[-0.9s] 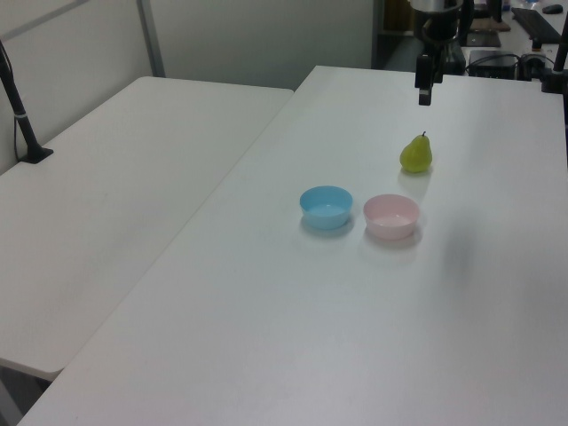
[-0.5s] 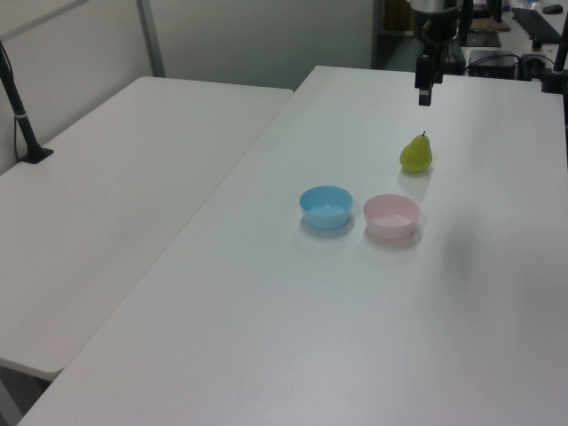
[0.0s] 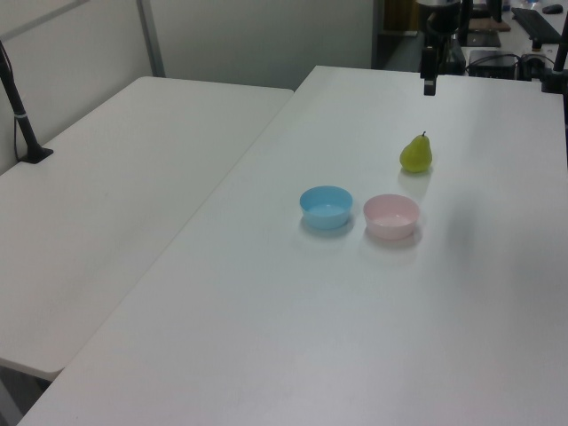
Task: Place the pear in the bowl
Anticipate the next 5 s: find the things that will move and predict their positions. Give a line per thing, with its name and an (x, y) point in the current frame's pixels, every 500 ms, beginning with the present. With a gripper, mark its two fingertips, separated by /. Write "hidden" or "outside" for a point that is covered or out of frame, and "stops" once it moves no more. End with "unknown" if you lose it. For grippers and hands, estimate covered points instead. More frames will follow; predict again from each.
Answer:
green pear: (416, 155) (416, 155) (416, 155) (416, 155) (416, 151) (411, 149) (403, 167) (394, 194) (388, 209) stops
gripper: (440, 75)/(430, 94) (432, 82)/(425, 100) (424, 120)/(417, 138) (420, 142)/(414, 160) (418, 145)/(414, 158) (414, 135)/(412, 149) (403, 155)/(399, 171) (397, 182)/(392, 200) (391, 199)/(385, 217) (391, 179)/(383, 205) (411, 111)/(401, 134)

